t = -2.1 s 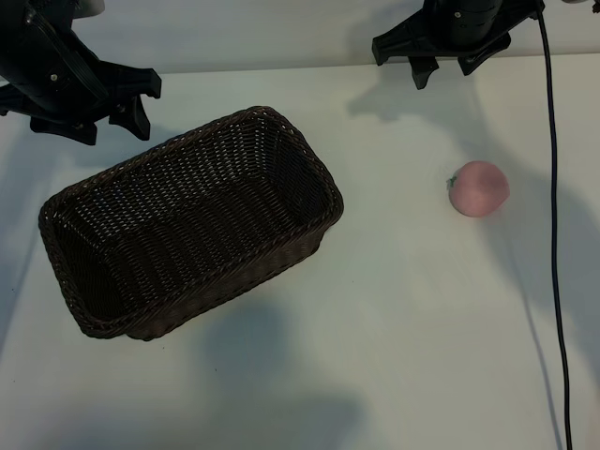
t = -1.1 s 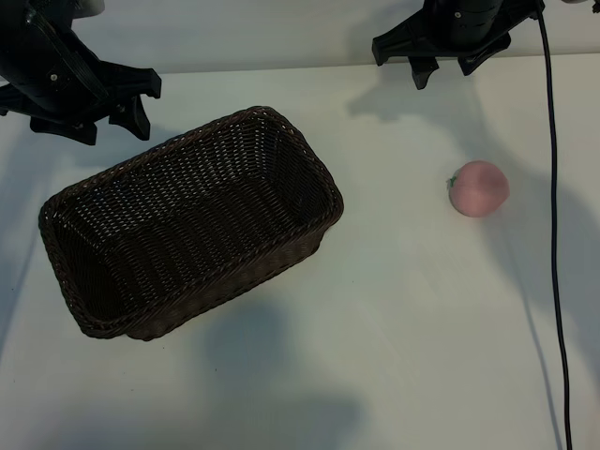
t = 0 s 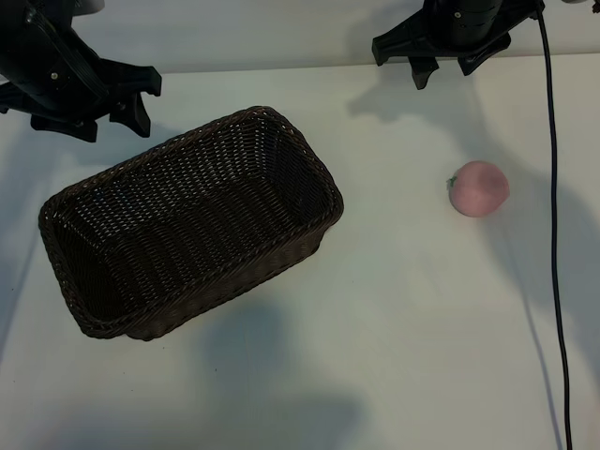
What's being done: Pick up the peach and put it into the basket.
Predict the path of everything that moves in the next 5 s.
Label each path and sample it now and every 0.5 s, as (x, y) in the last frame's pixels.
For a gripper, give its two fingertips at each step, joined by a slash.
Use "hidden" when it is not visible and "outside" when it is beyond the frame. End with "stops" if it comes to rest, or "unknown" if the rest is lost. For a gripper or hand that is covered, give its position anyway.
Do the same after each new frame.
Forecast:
dark brown wicker basket: (191, 222) (191, 222) (191, 222) (191, 222) (191, 222) (199, 220) (214, 216) (231, 217) (224, 163) (244, 146) (259, 155)
robot's left gripper: (98, 131)/(145, 127) (81, 136)/(131, 130) (7, 162)/(66, 152) (9, 265)/(64, 244) (40, 277)/(87, 253) (90, 286)/(118, 272) (110, 278)/(124, 271) (117, 253)/(129, 248) (111, 180)/(123, 176) (140, 154)/(152, 152) (179, 180)/(189, 178)

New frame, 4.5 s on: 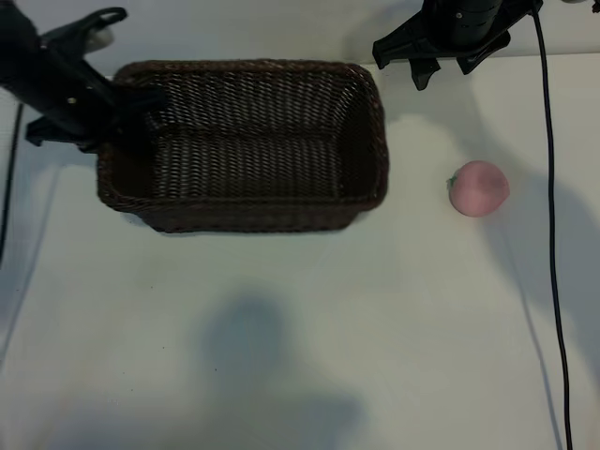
dark brown wicker basket: (244, 145) (259, 155) (273, 164) (279, 168) stops
robot's left gripper: (138, 154)/(149, 151) (178, 179)/(188, 176) (179, 186)/(195, 181) (132, 156)/(178, 146) (57, 141)/(107, 135) (30, 125)/(80, 119) (48, 123)/(96, 117) (65, 117)/(111, 108) (100, 112)/(145, 104) (109, 114)/(153, 107) (118, 134)/(160, 127)
robot's right gripper: (419, 82)/(459, 68) (419, 82)/(459, 68) (419, 82)/(459, 68) (419, 82)/(459, 68) (419, 82)/(459, 68) (419, 82)/(458, 68) (403, 84)/(443, 73) (415, 76)/(457, 63) (463, 156)/(503, 142) (451, 184)/(487, 174) (472, 180)/(474, 179)

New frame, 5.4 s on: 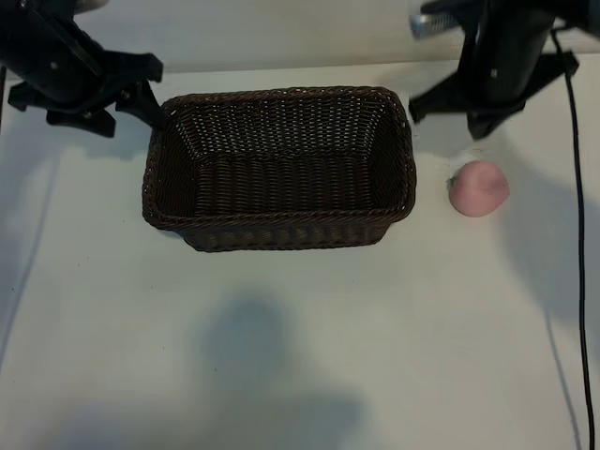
pink peach: (479, 188) (479, 188) (479, 188) (475, 194) (488, 160) (467, 83) (355, 128) (323, 180) (325, 188) stops
robot's left gripper: (117, 129)/(160, 122) (115, 114)/(158, 107) stops
robot's right gripper: (475, 135)/(476, 135) (476, 119)/(481, 118) (453, 164)/(487, 153) (461, 190)/(483, 185) (489, 162)/(492, 161) (469, 67)/(472, 66) (340, 112)/(343, 110) (321, 170)/(324, 169) (308, 176)/(340, 160) (309, 105)/(346, 90) (414, 56)/(452, 47)

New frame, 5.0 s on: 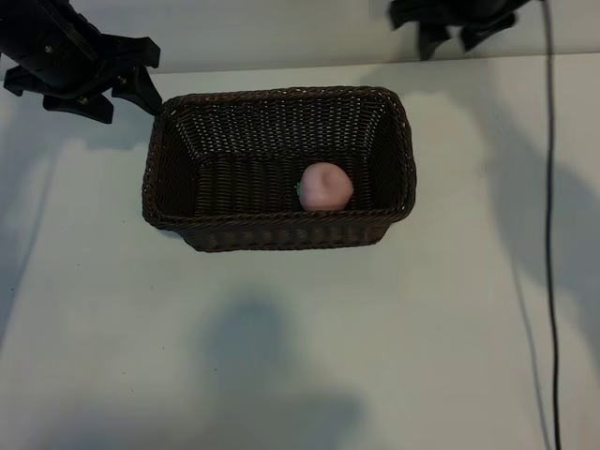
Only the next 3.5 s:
robot's right gripper: (424, 53)/(462, 45) (512, 13)/(554, 7) (501, 35)/(543, 31) (471, 58)/(512, 49) (478, 89)/(517, 78) stops

